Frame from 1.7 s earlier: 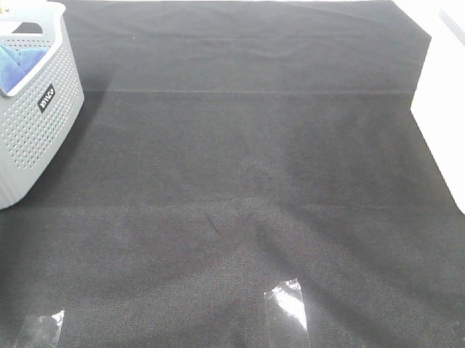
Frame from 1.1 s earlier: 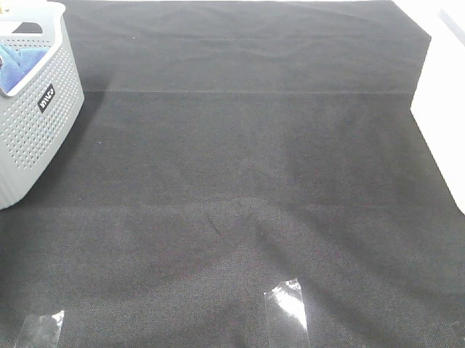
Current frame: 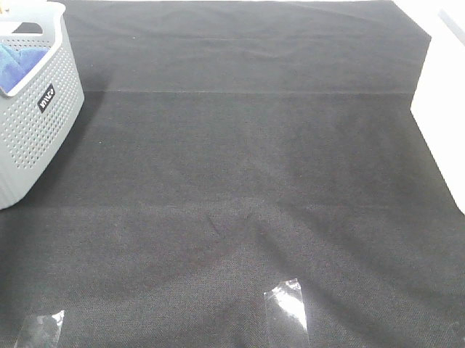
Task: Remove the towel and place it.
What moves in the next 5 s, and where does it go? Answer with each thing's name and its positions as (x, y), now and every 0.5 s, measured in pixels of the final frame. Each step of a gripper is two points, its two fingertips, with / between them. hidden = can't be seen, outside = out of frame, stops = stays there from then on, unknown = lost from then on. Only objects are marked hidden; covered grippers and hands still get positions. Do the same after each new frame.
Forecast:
blue towel: (15, 67) (13, 64) (19, 57) (56, 40) (123, 51) (154, 57) (166, 58) (175, 59) (183, 57) (200, 58) (235, 68)
right gripper: outside outside outside outside (365, 81)/(360, 103) (324, 20)/(315, 54) (299, 25)/(278, 63) (283, 61)/(272, 79) (287, 64)/(284, 71) (294, 54)/(293, 59) outside

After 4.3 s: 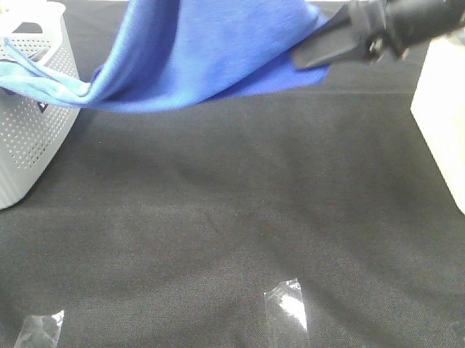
blue towel: (189, 55) (223, 65) (258, 74) (246, 59) (238, 60) (238, 60) (240, 59) (250, 59) (245, 60) (223, 77) (232, 126)

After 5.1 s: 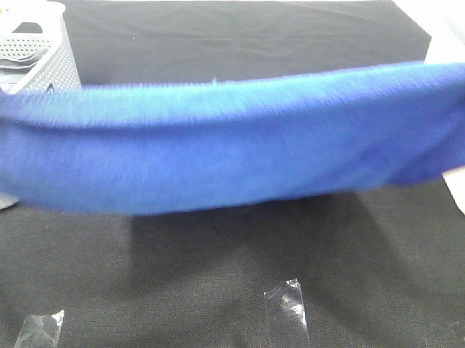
blue towel: (236, 141) (236, 192) (236, 243) stops
left gripper: outside outside outside outside outside outside outside outside outside (83, 128)/(139, 131) (101, 126)/(153, 128)
right gripper: outside outside outside outside outside outside outside (381, 326)/(454, 333) (358, 207)/(422, 210) (338, 101)/(393, 102) (333, 103)/(381, 107)

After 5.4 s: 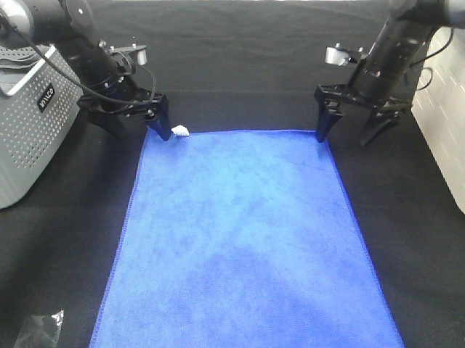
blue towel: (240, 243) (240, 243) (240, 243) (240, 243) (241, 244) (242, 245) (245, 239) (248, 226) (250, 215) (248, 217) (246, 218)
left gripper: (120, 137)/(166, 140) (128, 138)/(175, 142) (135, 140)/(184, 144) (144, 142)/(193, 147) (165, 145)/(204, 149) (179, 148)/(197, 151) (185, 133)/(190, 135) (187, 95)/(192, 96) (190, 63)/(195, 64) (192, 72)/(197, 73) (193, 81)/(199, 82)
right gripper: (320, 141)/(363, 144) (313, 141)/(354, 144) (306, 140)/(346, 143) (298, 140)/(337, 142) (287, 143)/(318, 143) (295, 144)/(307, 142) (300, 122)/(305, 121) (303, 84)/(307, 82) (304, 60)/(309, 59) (300, 71)/(305, 71) (297, 83)/(301, 82)

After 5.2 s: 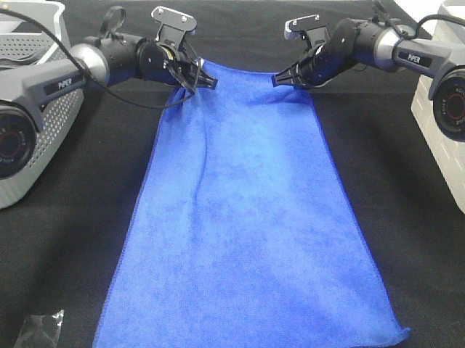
left gripper: (194, 85)/(200, 86) (188, 86)/(202, 87) (181, 81)/(200, 82) (179, 78)/(199, 80) (176, 87)/(197, 90) (148, 83)/(179, 89) (98, 28)/(137, 37) outside outside outside outside
right gripper: (295, 87)/(300, 87) (300, 86)/(306, 86) (300, 80)/(309, 81) (297, 81)/(311, 81) (304, 82)/(329, 79) (322, 67)/(360, 66) (342, 39)/(386, 41) outside outside outside outside

